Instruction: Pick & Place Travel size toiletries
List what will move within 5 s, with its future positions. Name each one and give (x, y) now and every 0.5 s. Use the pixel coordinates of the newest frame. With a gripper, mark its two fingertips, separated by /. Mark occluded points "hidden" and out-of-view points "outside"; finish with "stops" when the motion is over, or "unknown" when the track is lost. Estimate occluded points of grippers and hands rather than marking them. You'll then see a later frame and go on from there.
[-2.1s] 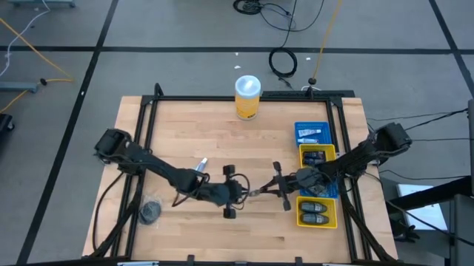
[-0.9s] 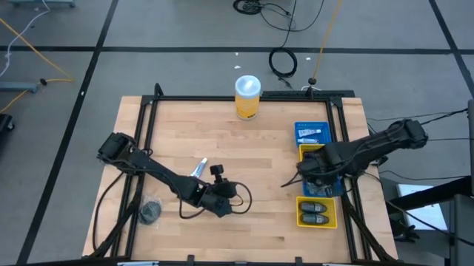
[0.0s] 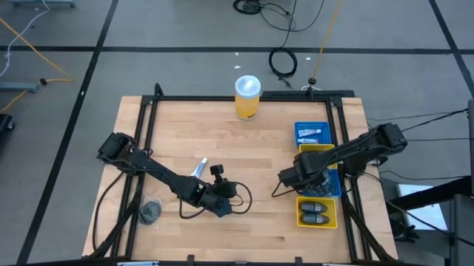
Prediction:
robot's left gripper: (236, 182)/(236, 183) (236, 182)/(236, 183) (236, 182)/(236, 183) (236, 182)/(236, 183) (220, 179)/(220, 180) (168, 191)/(169, 194) (147, 196)/(154, 205) (156, 204)/(156, 204) (194, 203)/(194, 203) (194, 198)/(196, 209) (193, 203)/(193, 207)
robot's right gripper: (316, 177)/(313, 172) (315, 177)/(313, 169) (319, 165)/(319, 164) (315, 173)/(315, 173) (276, 183)/(276, 183) (270, 190)/(270, 190) stops

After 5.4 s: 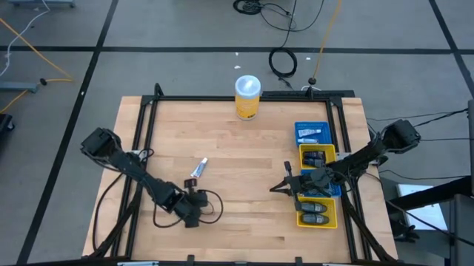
round dark item in clear plastic bag: hidden hidden (257, 219) (257, 220) (255, 220) (254, 218) (254, 215) (253, 213) (255, 207) (254, 201) (270, 194)
robot's left gripper: (203, 204)/(203, 204) (237, 209)/(237, 209) (244, 206)/(244, 206) (246, 207)/(246, 207) (247, 205)/(246, 205) (244, 217)/(244, 217) (247, 204)/(247, 205) (246, 205)/(246, 205) (246, 205)/(246, 206) (244, 204)/(244, 204) (235, 183)/(235, 183)
robot's right gripper: (270, 190)/(270, 190) (270, 193)/(270, 191) (262, 214)/(257, 202) (269, 227)/(261, 215) (269, 221)/(260, 212) (265, 220)/(258, 209) (264, 223)/(255, 213) (259, 216)/(254, 209) (252, 210)/(250, 208) (252, 203)/(251, 201) (278, 189)/(278, 187)

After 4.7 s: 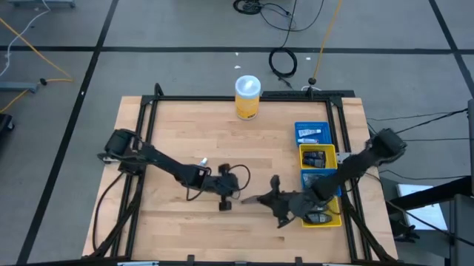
round dark item in clear plastic bag: (253, 200) (281, 189) (308, 178) (314, 178) (315, 180) (316, 181) (316, 181) (316, 181) (318, 183) hidden hidden
robot's left gripper: (239, 190)/(239, 191) (235, 184)/(235, 185) (235, 184)/(235, 184) (235, 184)/(235, 184) (235, 183)/(235, 184) (235, 183)/(236, 184) (236, 183)/(236, 184) (236, 183)/(236, 184) (236, 183)/(236, 184) (236, 183)/(236, 184) (229, 178)/(229, 179)
robot's right gripper: (256, 200)/(256, 199) (296, 184)/(297, 183) (319, 173)/(320, 172) (322, 177)/(322, 176) (323, 181)/(325, 179) (323, 188)/(327, 182) (331, 200)/(333, 197) (307, 193)/(308, 191) (317, 172)/(317, 172) (312, 184)/(312, 184) (295, 172)/(295, 172)

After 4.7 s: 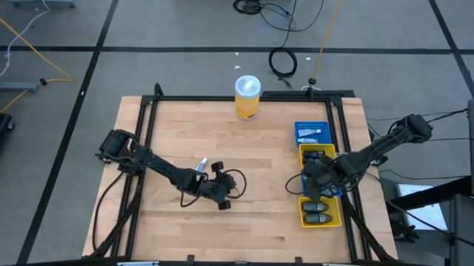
small toothpaste tube: (199, 168) hidden hidden hidden (227, 168) (234, 169) (245, 170) (257, 168) (270, 164) hidden hidden
robot's left gripper: (236, 183)/(236, 184) (212, 168)/(212, 169) (195, 164)/(200, 170) (206, 160)/(213, 167) (223, 166)/(223, 167) (239, 163)/(240, 166) (235, 170)/(235, 172) (226, 169)/(226, 171) stops
robot's right gripper: (310, 181)/(310, 181) (279, 172)/(279, 172) (272, 181)/(272, 178) (270, 182)/(270, 179) (270, 182)/(270, 179) (254, 181)/(255, 172) (247, 179)/(248, 167) (244, 176)/(244, 166) (254, 170)/(254, 169) (300, 144)/(300, 142) (303, 130)/(303, 128)

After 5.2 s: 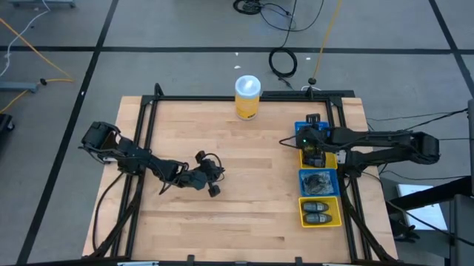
robot's right gripper: (304, 130)/(304, 128) (303, 129)/(305, 122) (301, 146)/(303, 143) (299, 151)/(300, 151) (307, 162)/(307, 162) (301, 181)/(301, 181) (307, 174)/(307, 174) (308, 173)/(308, 173) (292, 211)/(292, 211) (295, 205)/(295, 205) (280, 179)/(280, 179)

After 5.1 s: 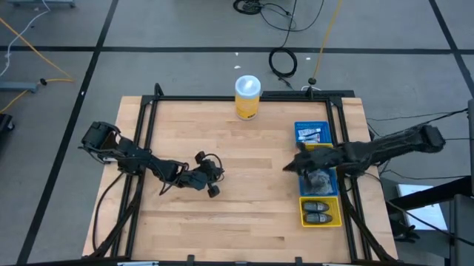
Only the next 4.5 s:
robot's left gripper: (224, 170)/(225, 171) (224, 169)/(225, 171) (224, 169)/(225, 171) (224, 169)/(225, 171) (217, 159)/(217, 160) (196, 162)/(196, 163) (194, 163)/(194, 165) (191, 165)/(191, 166) (185, 161)/(185, 162) (186, 157)/(186, 159)
robot's right gripper: (282, 170)/(282, 170) (298, 162)/(298, 162) (300, 162)/(300, 162) (296, 155)/(296, 155) stops

